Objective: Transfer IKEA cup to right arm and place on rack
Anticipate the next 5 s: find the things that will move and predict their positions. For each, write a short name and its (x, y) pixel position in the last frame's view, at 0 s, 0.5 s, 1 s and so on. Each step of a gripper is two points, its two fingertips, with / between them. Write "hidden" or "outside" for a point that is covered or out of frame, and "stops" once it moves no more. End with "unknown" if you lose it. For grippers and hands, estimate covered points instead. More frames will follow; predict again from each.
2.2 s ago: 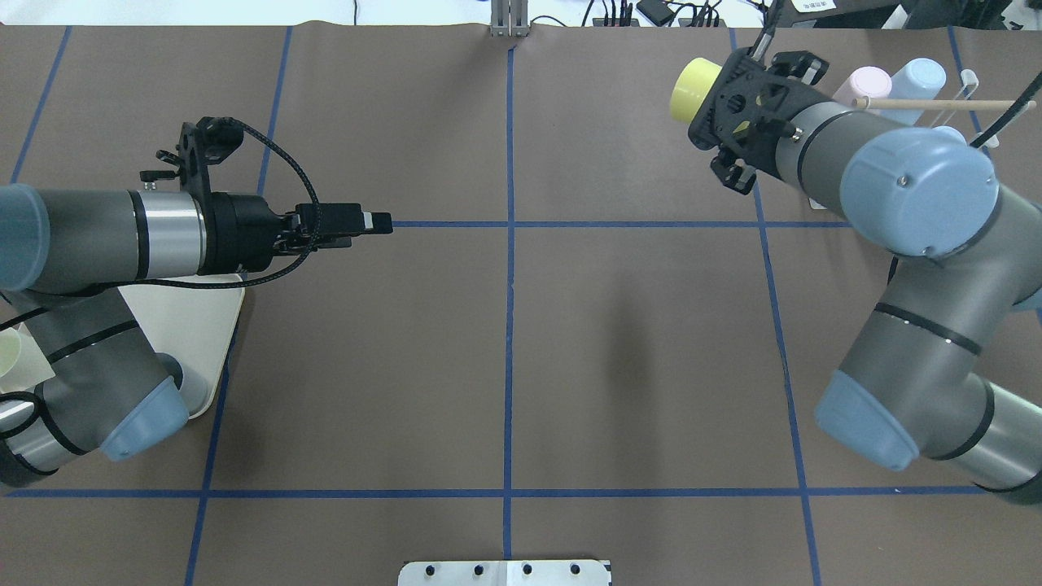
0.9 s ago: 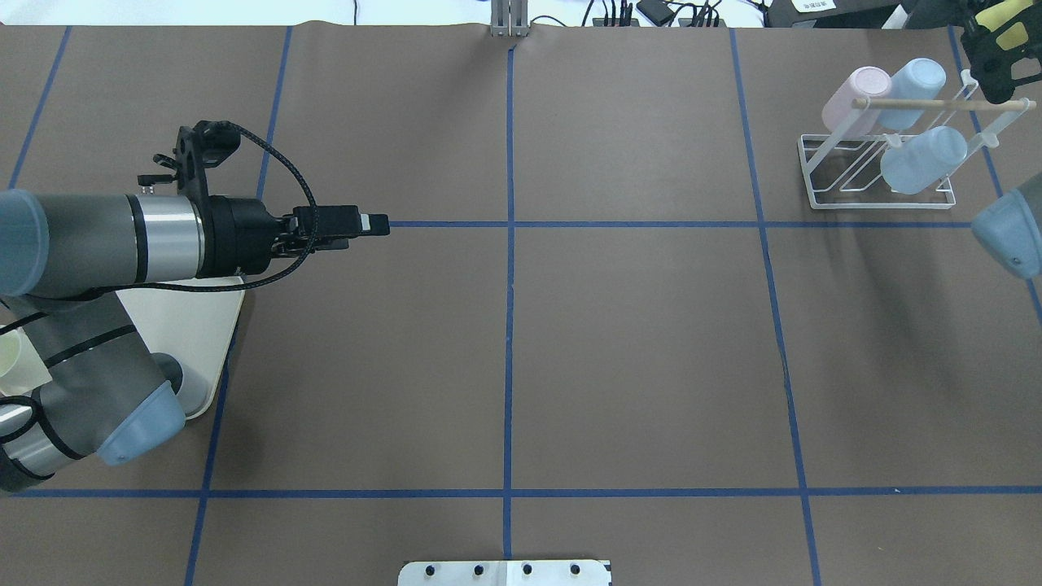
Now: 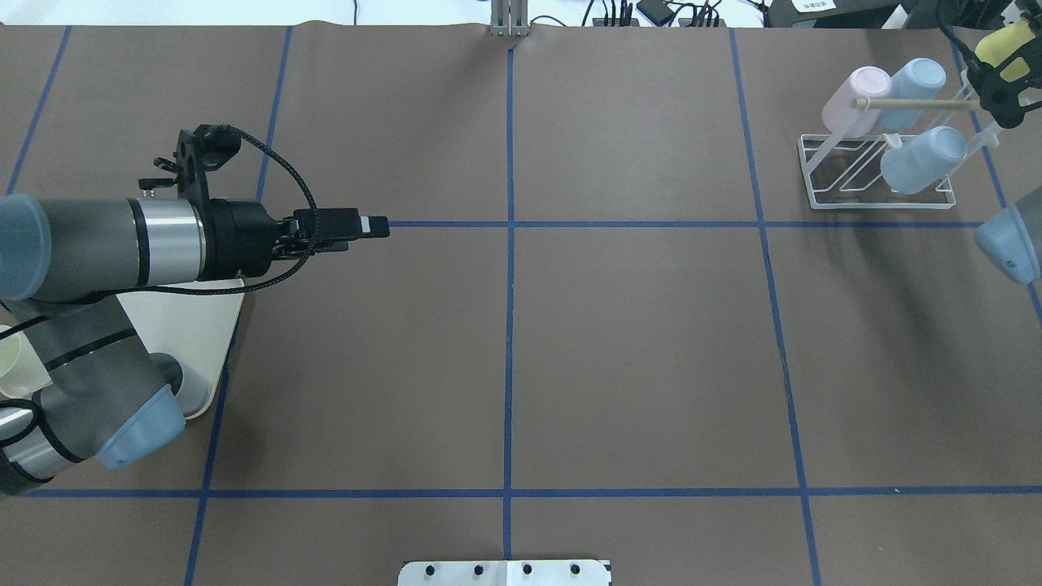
yellow cup: (1006, 49) (989, 50) (981, 57) (974, 63) (972, 65) (962, 81) (954, 94) stops
robot's left gripper: (347, 239)/(384, 227) (347, 240)/(384, 228) (348, 241)/(385, 229) (348, 241)/(385, 229) (348, 241)/(386, 229) (348, 236)/(385, 223) (348, 236)/(385, 223) (348, 237)/(385, 224) (313, 239)/(352, 232) (184, 219)/(232, 232) (20, 248)/(73, 281)
robot's right gripper: outside/(1029, 16) (1036, 52)/(1010, 15) (1029, 58)/(1002, 21) (1021, 65)/(993, 29) (1020, 66)/(992, 30) (1025, 66)/(996, 24) (1026, 68)/(994, 22) (1002, 65)/(983, 10) (945, 105)/(973, 34) (866, 142)/(917, 86) (784, 183)/(834, 140)

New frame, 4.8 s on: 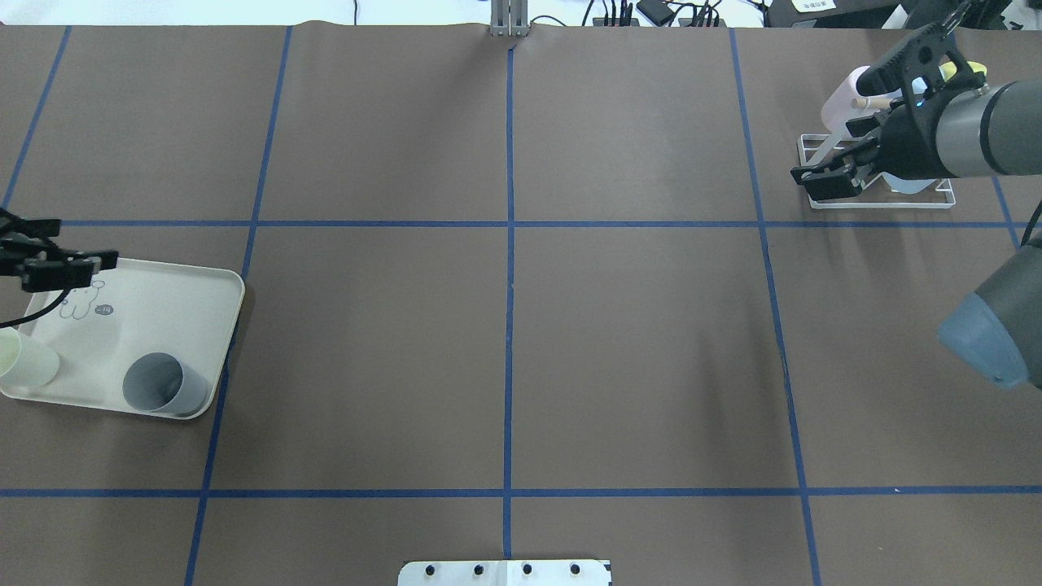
white cup: (23, 358) (23, 358) (23, 358) (23, 358) (24, 355) (31, 356) (23, 343) (48, 285) (113, 207) (236, 177) (379, 170)
robot's left gripper: (69, 227)/(123, 256) outside/(8, 328) outside outside outside/(4, 333) outside/(1, 336) outside (0, 275)/(1, 275) (80, 208)/(80, 207) (211, 184)/(211, 183) (350, 185)/(350, 183)
robot's right gripper: (798, 174)/(848, 130) (779, 187)/(828, 145) (778, 189)/(827, 146) (778, 193)/(827, 151) (779, 194)/(828, 152) (779, 194)/(827, 152) (776, 194)/(825, 152) (729, 198)/(774, 153) (659, 219)/(697, 168) (583, 241)/(621, 184) (564, 268)/(597, 202)

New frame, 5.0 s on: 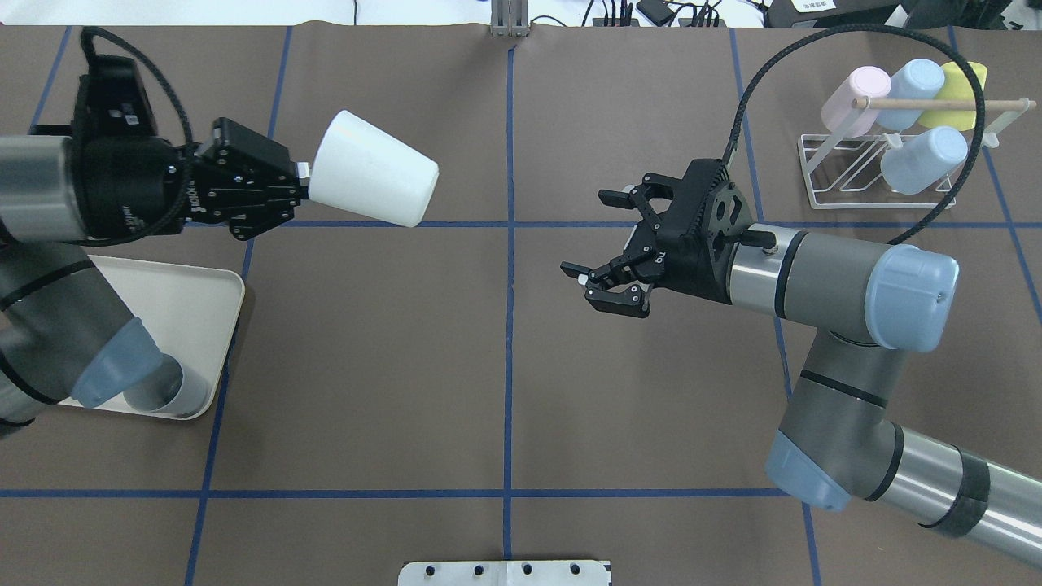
white cup: (373, 169) (466, 186) (492, 214) (504, 229) (512, 241) (518, 247) (521, 250) (523, 247) (527, 243) (530, 241) (552, 233)
robot's left gripper: (342, 185)/(342, 184) (430, 202)/(431, 200) (454, 226)/(454, 225) (465, 240)/(465, 239) (471, 249)/(471, 248) (481, 260)/(481, 258) (482, 261)/(482, 260) (485, 259)/(486, 258) (486, 257)/(487, 256) (476, 258)/(484, 245) (421, 261)/(448, 230)
robot's right gripper: (565, 266)/(598, 200) (554, 287)/(582, 216) (542, 288)/(569, 214) (536, 292)/(562, 215) (532, 298)/(557, 220) (531, 299)/(556, 221) (528, 294)/(549, 227) (527, 290)/(546, 229) (528, 286)/(546, 230) (531, 285)/(549, 229) (555, 275)/(574, 221)

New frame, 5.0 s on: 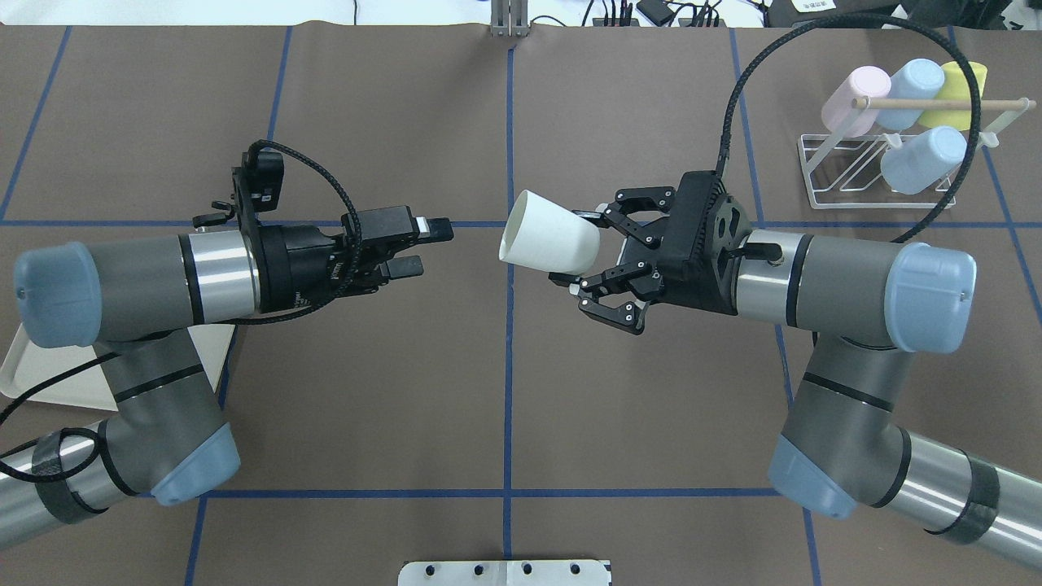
white cup: (549, 234) (601, 207) (689, 141) (791, 82) (864, 88) (934, 95) (916, 115) (909, 124) (898, 133) (888, 143) (878, 153)
robot's left gripper: (425, 262)/(452, 230) (378, 249)/(418, 228) stops
robot's right gripper: (551, 276)/(570, 222) (625, 232)/(647, 185) (712, 143)/(727, 91) (836, 106)/(845, 51) (953, 88)/(943, 36) (976, 109)/(961, 60) (956, 130)/(939, 84) (951, 138)/(934, 94) (940, 148)/(921, 105) (936, 151)/(916, 109) (932, 154)/(909, 104)

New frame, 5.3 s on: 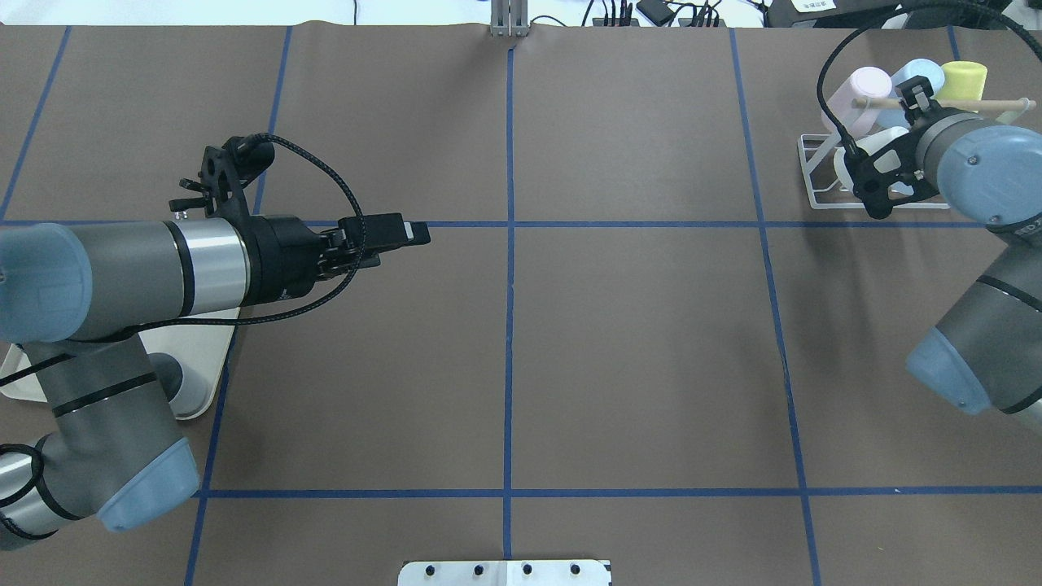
grey cup: (164, 384) (164, 384) (164, 384) (164, 384) (164, 384) (164, 384) (164, 384) (173, 385) (166, 345) (223, 294) (333, 262)
robot's left gripper: (376, 253)/(421, 233) (317, 262)/(364, 256) (159, 273)/(212, 284) (111, 292)/(168, 304) (109, 322)/(165, 335) (104, 358)/(160, 373) (117, 367)/(157, 378) (147, 373)/(148, 373) (118, 333)/(119, 334) (185, 287)/(186, 287) (295, 251)/(296, 251)
robot's right gripper: (911, 144)/(892, 92) (816, 176)/(832, 110) (699, 208)/(753, 157) (636, 241)/(690, 197) (632, 247)/(685, 203) (633, 247)/(686, 204) (634, 248)/(687, 205) (634, 248)/(686, 205) (628, 250)/(681, 207) (588, 262)/(638, 215) (538, 307)/(576, 246)

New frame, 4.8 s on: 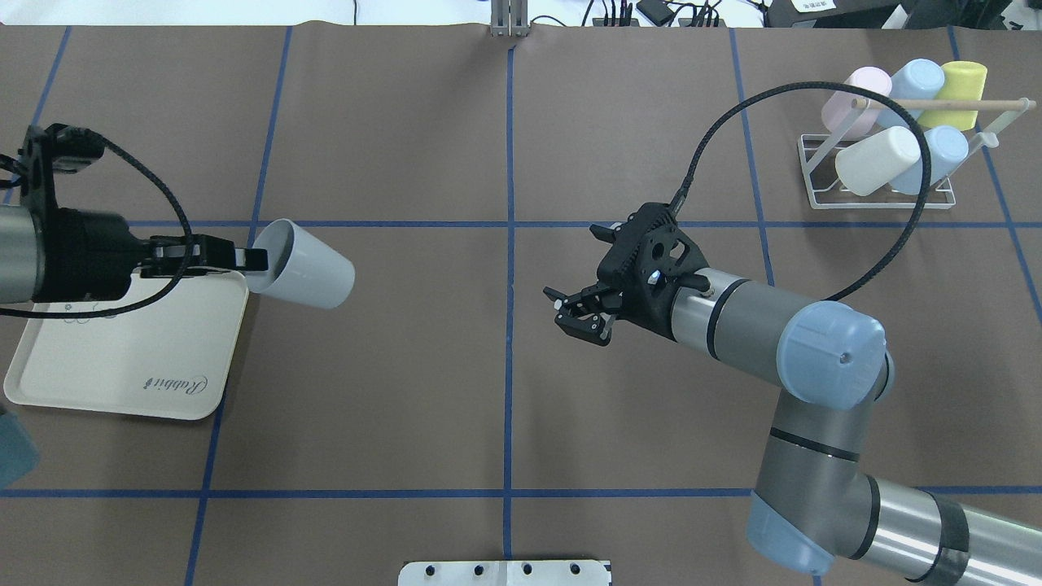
grey cup: (301, 265) (387, 259) (433, 274) (466, 285) (477, 284) (483, 283) (492, 277) (514, 255) (536, 233) (624, 204) (770, 168)
robot's left gripper: (258, 262)/(259, 262) (352, 259)/(353, 258) (404, 282)/(405, 281) (427, 281)/(428, 281) (437, 281)/(438, 281) (445, 278)/(446, 278) (445, 278)/(447, 277) (425, 277)/(451, 266) (369, 274)/(414, 263) (342, 272)/(387, 263) (309, 266)/(353, 261)
robot's right gripper: (551, 289)/(594, 233) (522, 329)/(555, 263) (507, 335)/(539, 266) (496, 340)/(526, 267) (485, 340)/(516, 266) (482, 338)/(512, 267) (479, 327)/(501, 274) (482, 322)/(506, 271) (503, 291)/(529, 242) (603, 222)/(628, 178) (779, 169)/(797, 121)

